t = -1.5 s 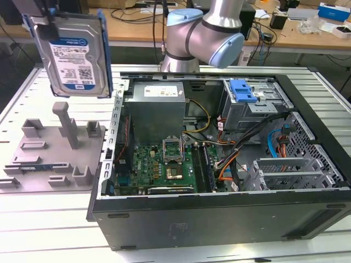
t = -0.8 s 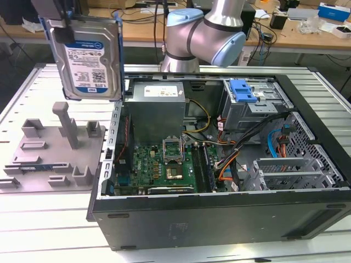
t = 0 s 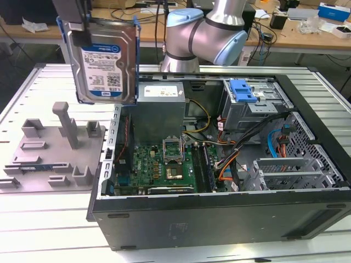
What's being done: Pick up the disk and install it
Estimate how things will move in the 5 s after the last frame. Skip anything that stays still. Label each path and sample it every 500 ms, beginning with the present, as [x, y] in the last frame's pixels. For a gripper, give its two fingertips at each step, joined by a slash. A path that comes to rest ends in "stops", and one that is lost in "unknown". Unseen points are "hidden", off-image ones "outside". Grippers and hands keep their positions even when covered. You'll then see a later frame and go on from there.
hard disk in blue caddy: [102, 62] [113, 65] [124, 67] [135, 70] [147, 73] [159, 76] [171, 79] [183, 83] [195, 85] [206, 88] [218, 89]
gripper: [87, 37]/[84, 45] [97, 39]/[94, 47] [108, 41]/[106, 49] [119, 43]/[117, 51] [128, 45]/[127, 54] [139, 48]/[139, 57] [154, 52]/[155, 61] [169, 55]/[171, 64] [180, 58]/[183, 67] [194, 60]/[198, 70] [208, 62]/[213, 72]

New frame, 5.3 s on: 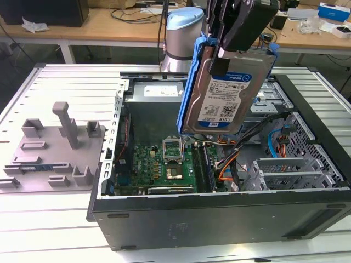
hard disk in blue caddy: [224, 90] [224, 90] [224, 90] [224, 90] [225, 90] [226, 90] [232, 88] [237, 87] [237, 88] [237, 95] [238, 102]
gripper: [210, 63]/[215, 72] [210, 63]/[215, 72] [210, 63]/[215, 72] [210, 63]/[215, 72] [210, 63]/[215, 72] [213, 63]/[218, 72] [219, 62]/[225, 72] [219, 61]/[225, 71] [219, 63]/[224, 73] [219, 65]/[223, 75] [221, 75]/[225, 87]

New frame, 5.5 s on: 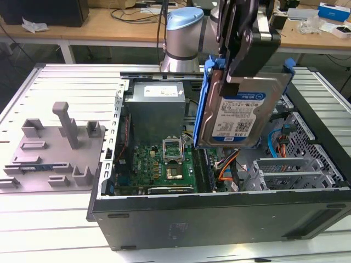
hard disk in blue caddy: [240, 109] [252, 113] [264, 116] [277, 118] [290, 119] [302, 121] [313, 122] stops
gripper: [223, 83]/[227, 95] [233, 87]/[238, 99] [255, 90]/[261, 103] [287, 93]/[296, 106] [304, 93]/[313, 106] [307, 94]/[316, 107] [308, 95]/[318, 108] [308, 95]/[318, 108] [308, 95]/[318, 108] [307, 97]/[317, 110] [306, 98]/[316, 111]

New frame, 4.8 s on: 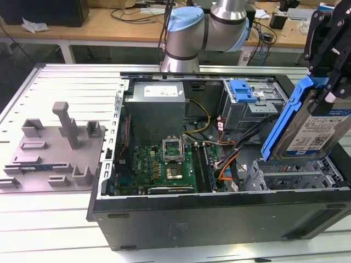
hard disk in blue caddy: [312, 124] [311, 125] [311, 126] [310, 127] [310, 128] [309, 129] [308, 130] [308, 132] [307, 134] [305, 137] [303, 140]
gripper: [306, 97]/[316, 110] [305, 99]/[315, 112] [305, 100]/[315, 113] [304, 101]/[314, 114] [304, 102]/[313, 115] [303, 103]/[313, 116] [302, 104]/[312, 117] [302, 107]/[312, 120] [302, 108]/[311, 122] [301, 111]/[310, 124] [298, 115]/[307, 128]

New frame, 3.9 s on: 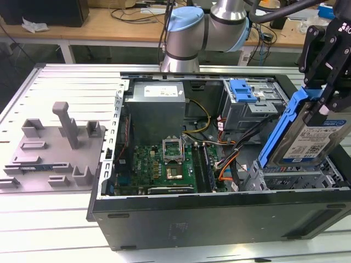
hard disk in blue caddy: [307, 133] [305, 136] [303, 139] [301, 142] [299, 145] [296, 150] [293, 155] [289, 162] [279, 178] [276, 182] [276, 182]
gripper: [302, 108]/[312, 121] [301, 110]/[310, 123] [299, 114]/[307, 127] [296, 118]/[305, 131] [294, 121]/[302, 134] [291, 127]/[299, 140] [287, 133]/[295, 146] [286, 136]/[293, 150] [284, 132]/[296, 154] stops

